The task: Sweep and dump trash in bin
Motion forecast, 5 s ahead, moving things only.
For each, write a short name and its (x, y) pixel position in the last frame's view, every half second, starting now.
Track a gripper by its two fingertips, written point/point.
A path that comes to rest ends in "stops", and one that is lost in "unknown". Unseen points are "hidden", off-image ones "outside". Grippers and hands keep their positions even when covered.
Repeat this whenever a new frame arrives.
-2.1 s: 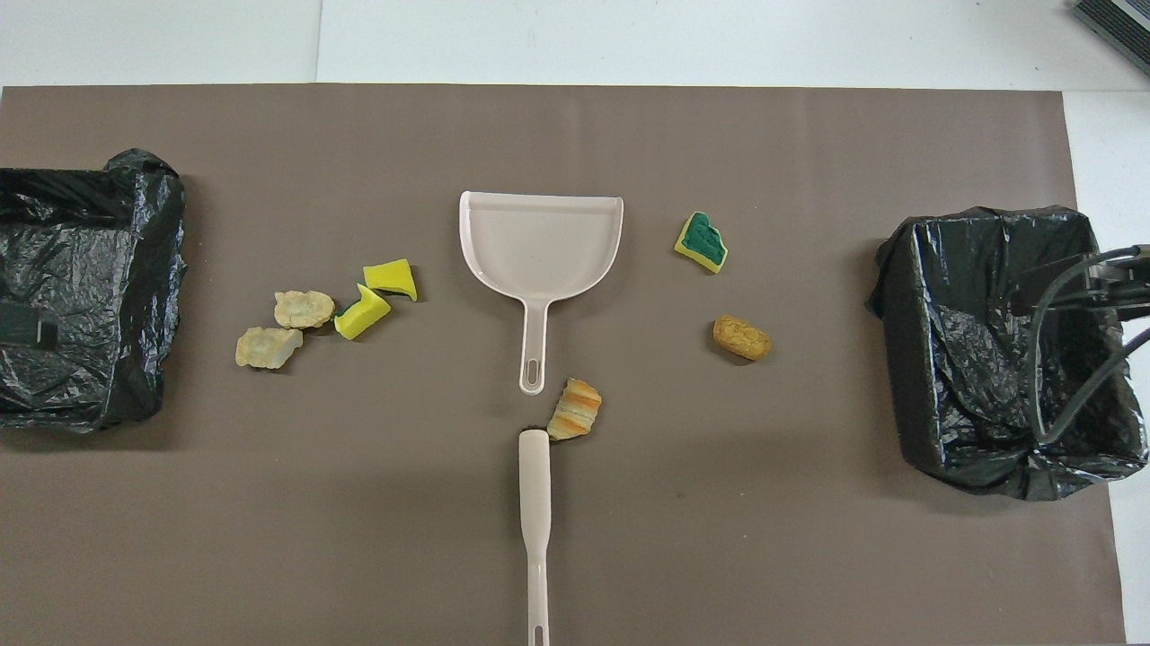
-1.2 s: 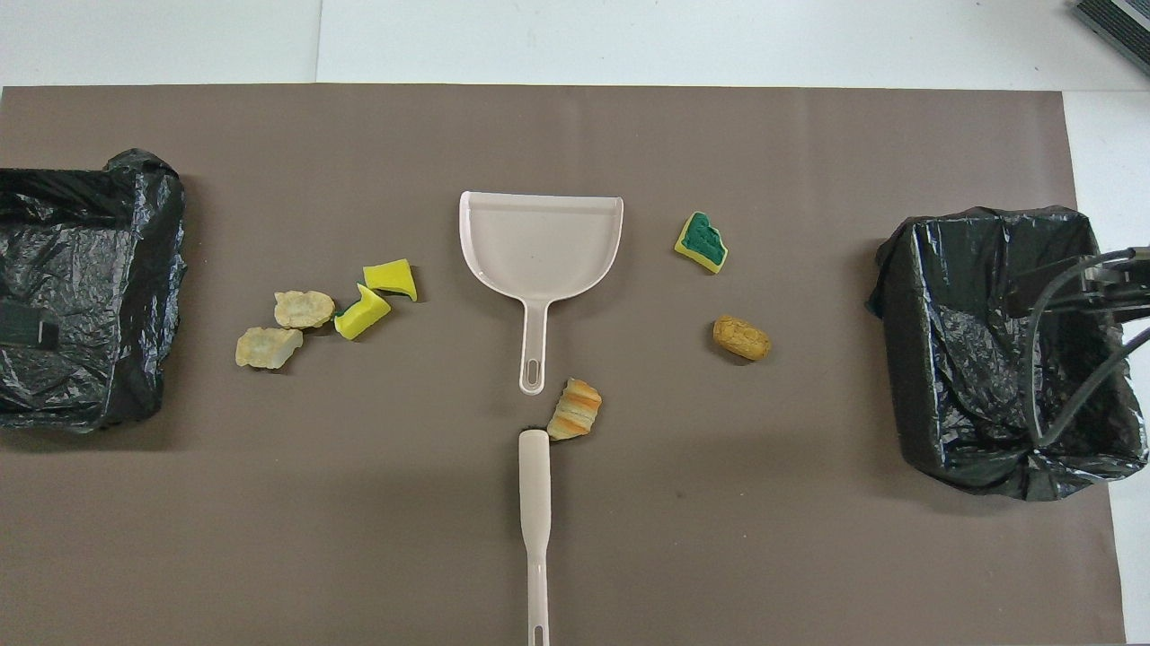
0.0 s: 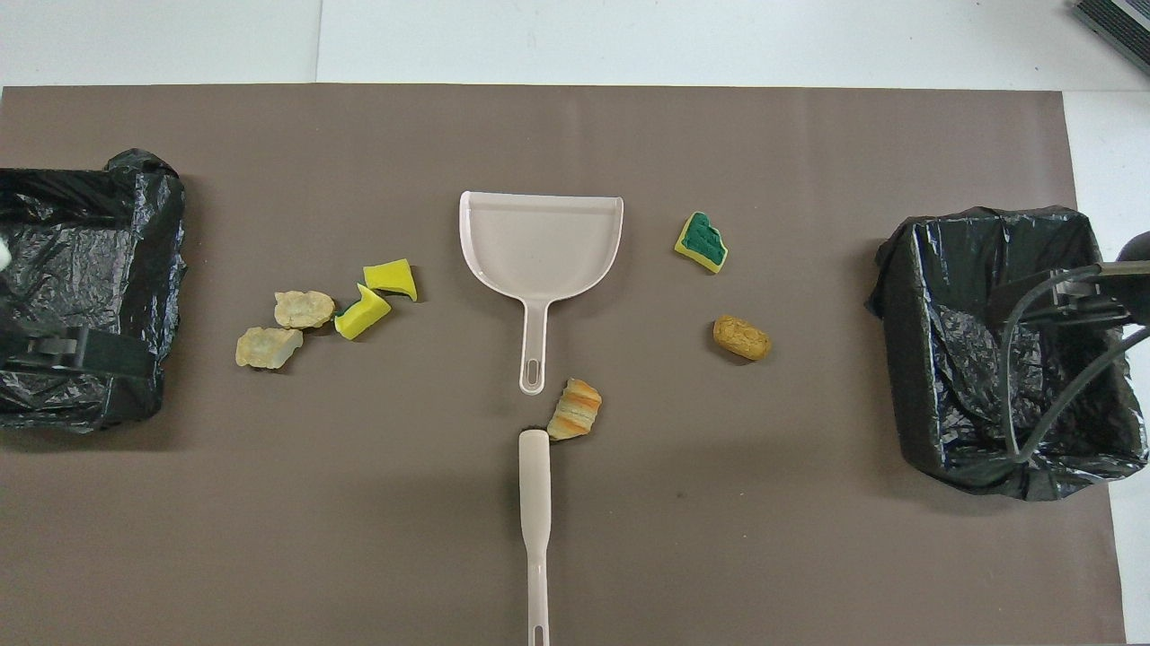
beige hand brush: (535, 529) (535, 529) (535, 529) (535, 529) (535, 529) (535, 529) (530, 532) (471, 515) (385, 487) (321, 451) (191, 369)
robot's left gripper: (139, 363)/(33, 359) (310, 481)/(215, 464) (476, 504)/(392, 493) (566, 542)/(496, 533) (577, 595)/(507, 589) (576, 590)/(509, 588) (545, 591)/(522, 591) (506, 579)/(487, 578) (399, 548)/(376, 547) (251, 454)/(228, 457) (190, 425)/(168, 429)
robot's right gripper: (1093, 318)/(994, 317) (1057, 296)/(961, 301) (961, 271)/(879, 280) (842, 241)/(772, 255) (813, 243)/(745, 259) (814, 243)/(745, 259) (812, 244)/(744, 260) (792, 246)/(723, 260) (707, 258)/(638, 261) (592, 317)/(525, 317) (569, 320)/(505, 320)

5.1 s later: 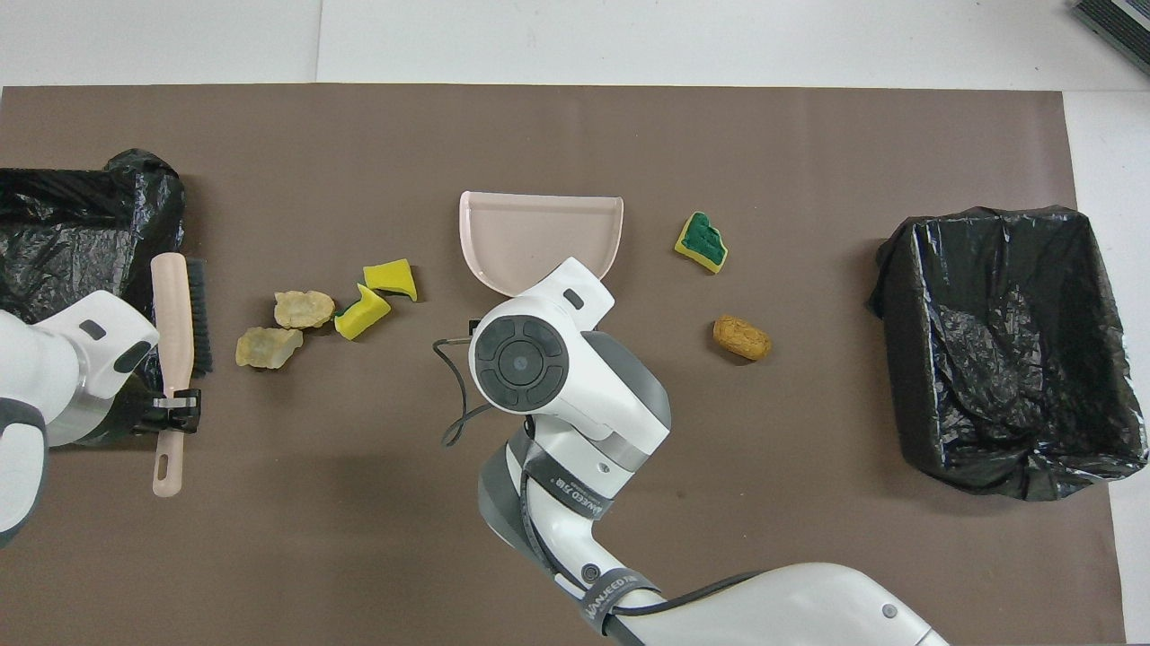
beige dustpan: (541, 257) (542, 255) (548, 247) (569, 247) (608, 290) (609, 302) (600, 311) (575, 317) stops
beige hand brush: (174, 359) (182, 361) (183, 362) (187, 362) (207, 361) (240, 364) (286, 362) (369, 356) (420, 367) (457, 383) (458, 392)
yellow sponge wedge: (390, 278) (390, 278) (390, 278) (390, 278) (390, 278) (390, 278) (392, 277) (425, 260) (444, 254) stops
long yellow sponge piece: (361, 314) (361, 314) (361, 314) (361, 314) (361, 314) (364, 313) (373, 312) (442, 312) (488, 310) (515, 307) (533, 310)
pale bread scrap: (304, 309) (304, 309) (304, 309) (304, 309) (304, 309) (311, 307) (329, 303) (404, 298) (452, 303) (481, 313) (495, 318)
pale bread scrap: (268, 346) (268, 346) (268, 346) (268, 346) (268, 346) (287, 346) (323, 344) (393, 335) (444, 337) (471, 346) (473, 352)
robot's left gripper: (190, 423)/(167, 427) (196, 422)/(175, 425) (198, 424)/(176, 427) (205, 409)/(185, 416) (235, 414)/(215, 420) (269, 420)/(249, 425) (322, 412)/(303, 415) (388, 407)/(369, 410) (457, 426)/(438, 428) (522, 445)/(503, 446) (464, 435)/(445, 440)
robot's right gripper: (569, 322)/(506, 322) (556, 337)/(516, 337) (580, 321)/(558, 326) (665, 303)/(649, 320) (712, 298)/(707, 320) (713, 298)/(712, 321) (686, 299)/(685, 321) (670, 303)/(670, 325) stops

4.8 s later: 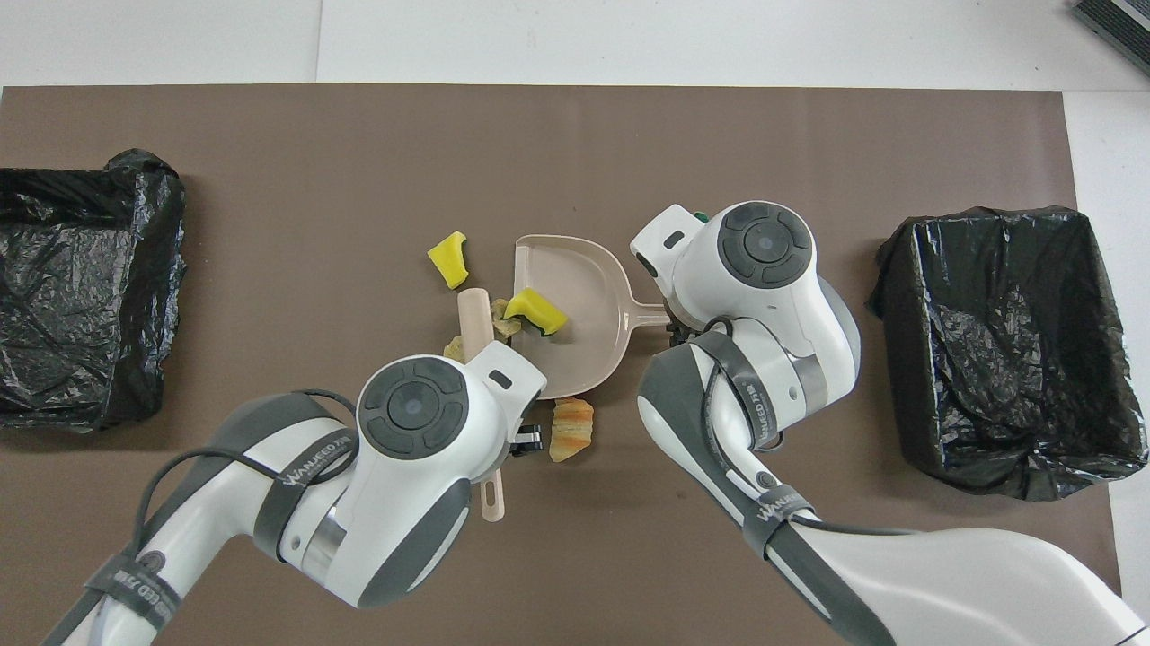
beige hand brush: (483, 395) (402, 386) (453, 396) (520, 395) (517, 382) (433, 350) (448, 378) (512, 390) (496, 374) (421, 320) (358, 255)
long yellow sponge piece: (535, 310) (527, 310) (526, 310) (540, 303) (540, 304) (539, 312) (539, 312) (554, 292) (561, 293) (566, 289) (568, 272)
pale bread scrap: (501, 318) (480, 318) (482, 318) (513, 304) (509, 315) (509, 321) (507, 323) (533, 318) (544, 318) (547, 314) (550, 297)
pale bread scrap: (473, 352) (473, 353) (481, 352) (490, 355) (483, 345) (483, 350) (485, 355) (536, 350) (544, 353) (547, 352) (550, 335)
robot's left gripper: (500, 448)/(480, 451) (429, 433)/(411, 439) (504, 445)/(486, 452) (554, 444)/(535, 449) (568, 447)/(548, 452) (461, 397)/(443, 404) (467, 429)/(449, 434) (536, 445)/(518, 447) (534, 447)/(515, 449) (430, 382)/(410, 382) (355, 310)/(335, 306)
robot's right gripper: (675, 302)/(675, 324) (675, 302)/(675, 324) (675, 302)/(675, 324) (675, 302)/(675, 324) (675, 301)/(676, 323) (674, 293)/(677, 315) (669, 295)/(672, 316) (669, 295)/(672, 317) (669, 295)/(673, 317) (671, 294)/(674, 316) (674, 268)/(677, 291)

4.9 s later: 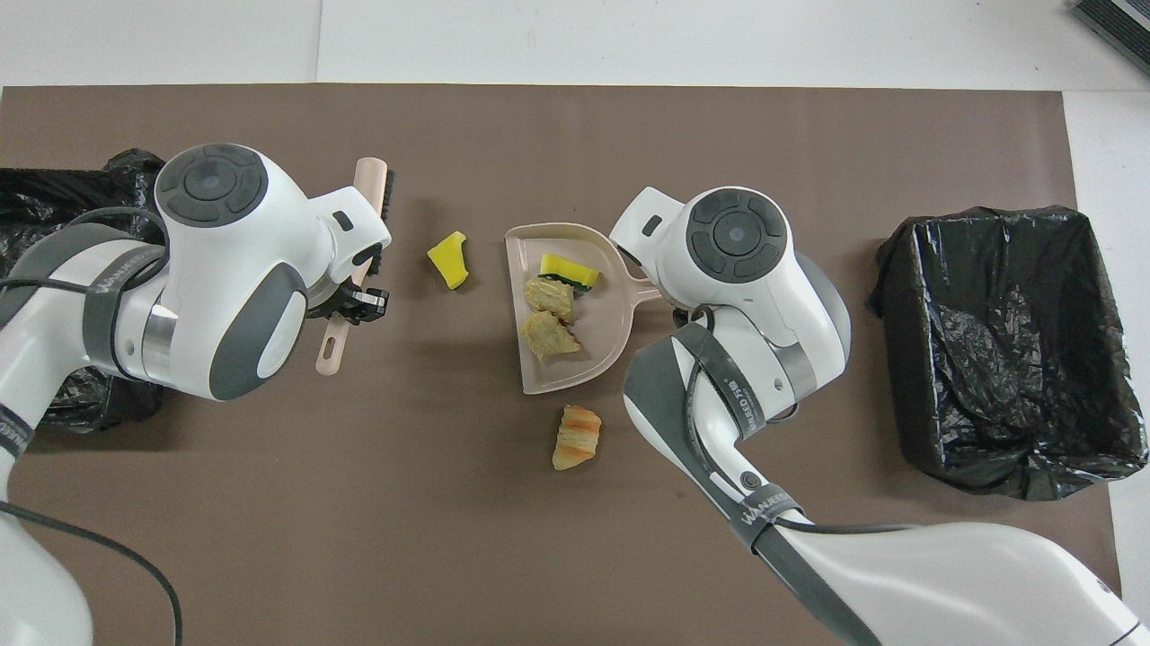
beige dustpan: (579, 303) (580, 300) (571, 301) (554, 303) (550, 303) (557, 292) (599, 280) (677, 265) (867, 282) (1025, 315) (1097, 332)
beige hand brush: (356, 257) (370, 248) (420, 310) (482, 361) (499, 366) (445, 352) (385, 378) (359, 419) (456, 474) (500, 503) (508, 501)
yellow sponge wedge: (447, 258) (447, 258) (482, 285) hidden hidden (512, 307) (550, 299) (623, 286) (816, 302) (979, 330) (981, 363)
long yellow sponge piece: (568, 273) (570, 267) (561, 270) (556, 270) (555, 269) (564, 258) (606, 244) (680, 226) (859, 239) (1022, 262) (1077, 279)
pale bread scrap: (550, 298) (552, 294) (541, 294) (553, 297) (559, 298) (567, 288) (611, 276) (688, 262) (874, 272) (1043, 295) (1095, 313)
pale bread scrap: (550, 336) (550, 332) (541, 332) (551, 349) (554, 355) (556, 342) (598, 331) (674, 319) (871, 334) (1041, 365) (1080, 380)
robot's left gripper: (357, 316)/(338, 313) (373, 313)/(355, 307) (399, 358)/(382, 351) (482, 417)/(464, 413) (502, 419)/(483, 418) (456, 405)/(435, 405) (374, 442)/(351, 443) (373, 488)/(350, 489) (467, 541)/(446, 542) (516, 558)/(496, 559) (525, 553)/(506, 554)
robot's right gripper: (674, 272)/(677, 294) (671, 264)/(675, 286) (660, 268)/(664, 290) (651, 277)/(653, 298) (645, 282)/(646, 304) (657, 271)/(657, 293) (681, 262)/(682, 285) (816, 238)/(818, 262) (989, 237)/(995, 262) outside outside

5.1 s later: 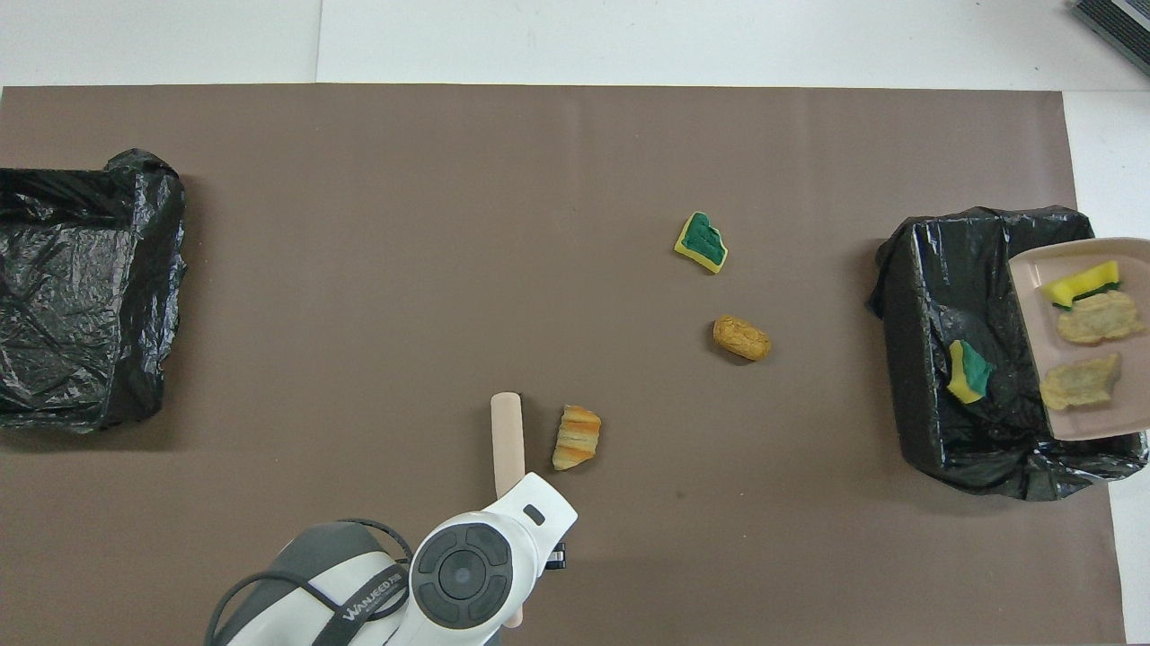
beige dustpan: (1110, 336) (1134, 342) (1132, 331) (1045, 291) (925, 244) (782, 214) (645, 208) (570, 215) (538, 216) stops
long yellow sponge piece: (1084, 284) (992, 307) (977, 310) hidden hidden (977, 310) stops
pale bread scrap: (1100, 318) (979, 340) (951, 343) (951, 343) (951, 343) hidden hidden (951, 343) stops
pale bread scrap: (1080, 382) (1033, 389) (988, 377) stops
robot's left gripper: (525, 551)/(506, 552) (527, 548)/(508, 549) (527, 544)/(505, 545) (530, 505)/(461, 514) (452, 434)/(379, 452) (294, 380)/(214, 396) (157, 353)/(65, 371) (96, 351)/outside (97, 350)/outside (99, 311)/outside (273, 261)/(183, 274)
robot's right gripper: outside outside outside outside (1030, 301)/(1010, 322) (841, 288)/(817, 299) (669, 306)/(646, 311) (570, 303)/(548, 304) (557, 284)/(513, 284) (573, 310)/(501, 306) (588, 419)/(514, 416)

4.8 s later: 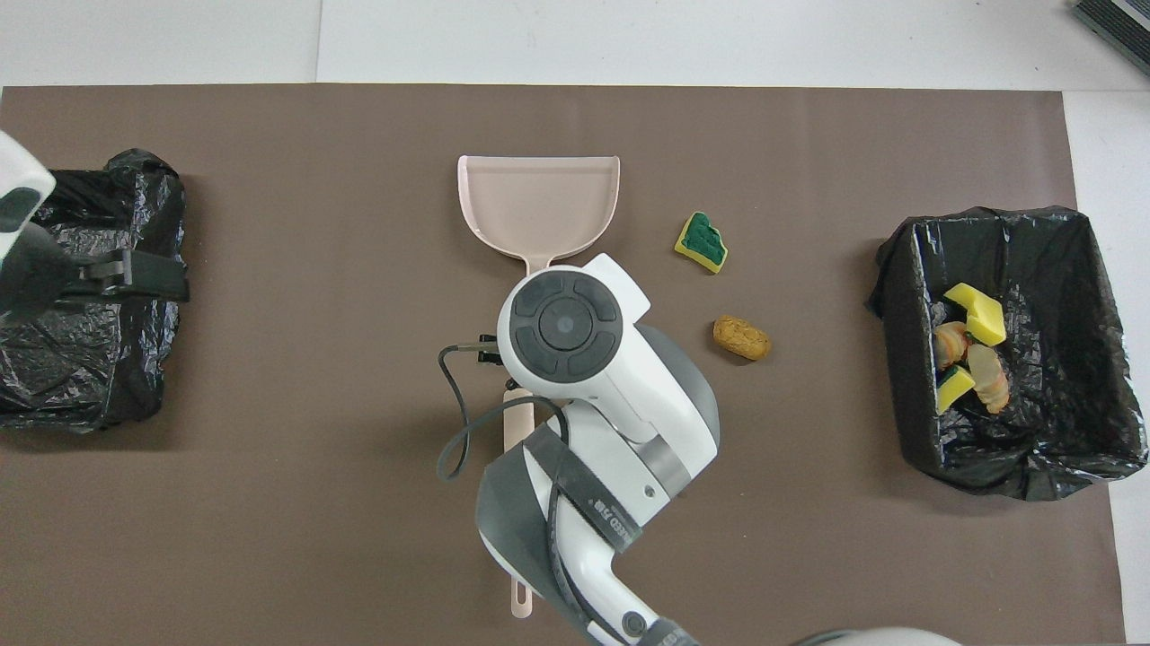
beige dustpan: (537, 219) (537, 219) (537, 219) (537, 219) (537, 219) (537, 220) (515, 202) (491, 185) (368, 210) (317, 246) (310, 289)
robot's left gripper: (180, 289)/(82, 300) (343, 249)/(258, 260) (499, 270)/(424, 269) (555, 290)/(485, 288) (572, 303)/(507, 300) (552, 306)/(523, 306) (520, 294)/(498, 294) (409, 276)/(385, 268) (256, 298)/(239, 280) (144, 308)/(140, 285) (170, 351)/(169, 327)
robot's right gripper: (586, 357)/(512, 354) (622, 441)/(550, 439) (723, 375)/(650, 382) (731, 374)/(658, 382) (731, 374)/(659, 382) (731, 374)/(659, 382) (723, 379)/(651, 386) (659, 419)/(586, 423) (571, 509)/(498, 509) (550, 554)/(481, 555) (539, 552)/(501, 553)

